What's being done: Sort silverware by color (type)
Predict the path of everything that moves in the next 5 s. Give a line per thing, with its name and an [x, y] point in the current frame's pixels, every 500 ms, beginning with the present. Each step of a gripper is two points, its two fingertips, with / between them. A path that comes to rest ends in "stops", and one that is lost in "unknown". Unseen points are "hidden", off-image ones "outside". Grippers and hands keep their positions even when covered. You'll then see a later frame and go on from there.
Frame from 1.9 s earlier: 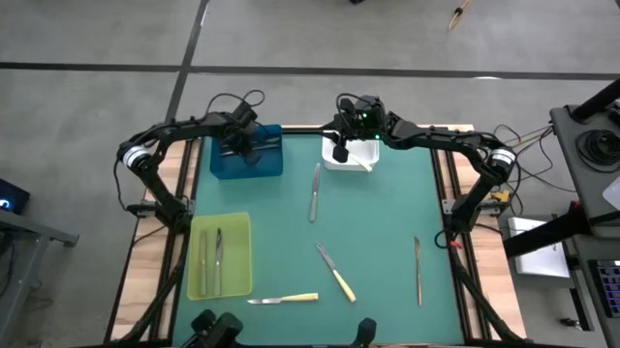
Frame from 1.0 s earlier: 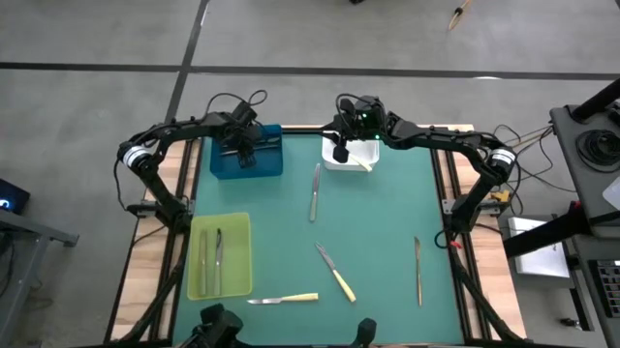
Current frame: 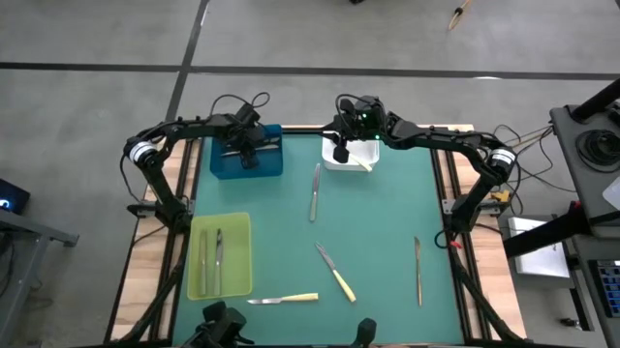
robot's left gripper: [250, 148]/[252, 153] [250, 145]/[252, 150] [251, 152]/[252, 152] [253, 161]/[253, 161] [251, 159]/[251, 159] [256, 150]/[256, 150] stops

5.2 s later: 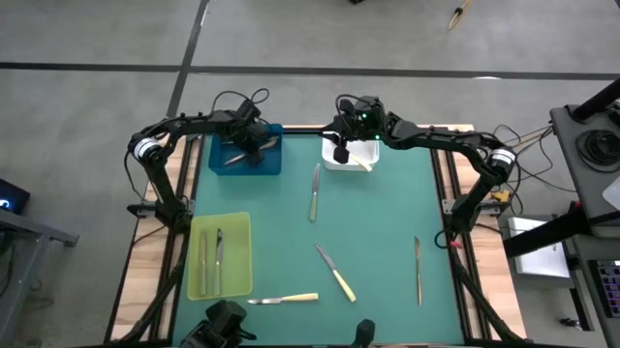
copper knife: [251, 153] [250, 149] [257, 141] [266, 133] [280, 148] [295, 170] [300, 177] [302, 178] [306, 176] [314, 176] [325, 180]
robot's left gripper: [256, 150]/[256, 150] [256, 147]/[256, 147] [262, 139]/[262, 139] [267, 132]/[267, 132] [282, 146]/[282, 146] [297, 169]/[297, 169] [303, 176]/[303, 176] [304, 177]/[304, 177] [305, 176]/[305, 176] [306, 160]/[304, 166] [299, 160]/[299, 166]
robot's right gripper: [319, 134]/[319, 131] [319, 134]/[319, 131] [319, 134]/[319, 131] [317, 138]/[317, 134] [303, 145]/[303, 137] [310, 168]/[304, 155] [315, 182]/[306, 170] [313, 179]/[308, 173] [308, 174]/[308, 174] [306, 165]/[306, 164] [306, 154]/[306, 154]

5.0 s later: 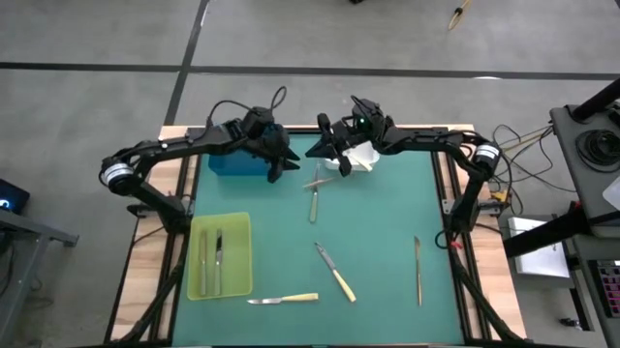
copper knife: [325, 180] [327, 180] [330, 179] [330, 179] [330, 180] [329, 181] [328, 183] [329, 184] [319, 176] [303, 173] [273, 151]
robot's left gripper: [299, 160]/[299, 166] [304, 171]/[304, 179] [314, 178]/[316, 188] [325, 177]/[327, 186] [325, 175]/[327, 184] [325, 179]/[327, 187] [326, 185]/[326, 185] [323, 186]/[323, 186] [311, 177]/[311, 177] [292, 175]/[292, 175] [263, 151]/[263, 151]
robot's right gripper: [306, 154]/[306, 154] [318, 157]/[317, 156] [338, 157]/[338, 157] stops

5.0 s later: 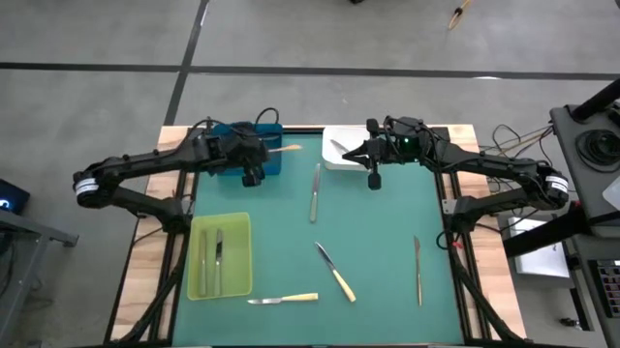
copper knife: [273, 151] [248, 148] [248, 151] [253, 155] stops
robot's left gripper: [263, 151]/[263, 151] [242, 148]/[242, 149] [245, 151]/[245, 151] [247, 148]/[248, 152] [252, 143]/[254, 147] [270, 138]/[273, 142] [277, 139]/[279, 144] [284, 139]/[286, 144] [288, 159]/[288, 165] [285, 187]/[285, 194] [278, 197]/[278, 203]
robot's right gripper: [342, 157]/[342, 157] [342, 157]/[342, 157] [343, 158]/[343, 157] [343, 158]/[343, 157] [343, 158]/[343, 157] [339, 165]/[339, 165] [333, 205]/[333, 205] [342, 213]/[342, 213] [328, 214]/[329, 213] [318, 212]/[322, 209] [308, 192]/[318, 188]

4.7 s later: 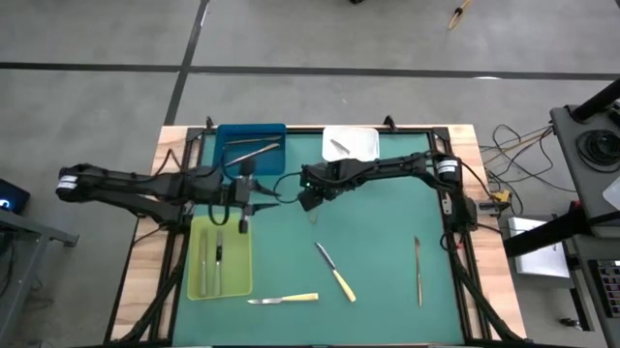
green-handled knife: [315, 192] [315, 192] [315, 192] [316, 195] [318, 199] [319, 202] [321, 206] [325, 210] stops
robot's left gripper: [281, 196]/[280, 202] [278, 198]/[277, 205] [277, 209]/[276, 216] [279, 211]/[278, 217] [280, 212]/[279, 219] [280, 210]/[280, 217] [281, 212]/[281, 218] [306, 215]/[306, 215] [316, 209]/[316, 209] stops
robot's right gripper: [316, 199]/[325, 194] [310, 194]/[321, 190] [312, 198]/[322, 194] [317, 198]/[320, 197] [318, 202]/[319, 201] [320, 208]/[321, 208] [325, 217]/[325, 216] [331, 216]/[331, 215] [332, 211]/[333, 211] [327, 210]/[327, 210] [325, 213]/[329, 209]

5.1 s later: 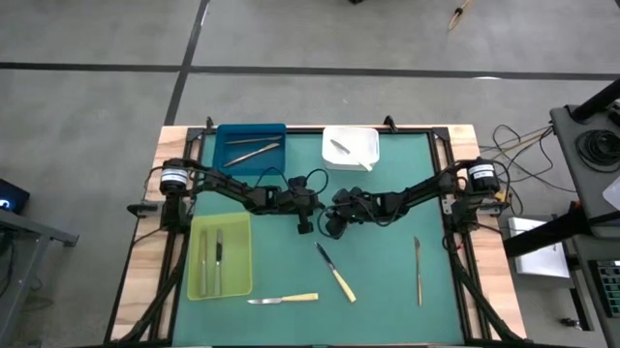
robot's left gripper: [317, 207]/[317, 207] [317, 208]/[317, 208] [315, 207]/[315, 207] [303, 189]/[303, 189] [292, 194]/[292, 194] [316, 206]/[316, 206] [326, 216]/[326, 216] [327, 203]/[325, 212] [331, 205]/[329, 216] [328, 209]/[326, 217] [325, 215]/[325, 215]
robot's right gripper: [326, 214]/[330, 208] [331, 219]/[333, 215] [329, 217]/[330, 215] [330, 211]/[330, 210] [332, 209]/[332, 208] [334, 216]/[335, 212] [336, 220]/[340, 211] [339, 221]/[342, 212] [343, 220]/[344, 218] [342, 219]/[342, 219] [342, 216]/[342, 215]

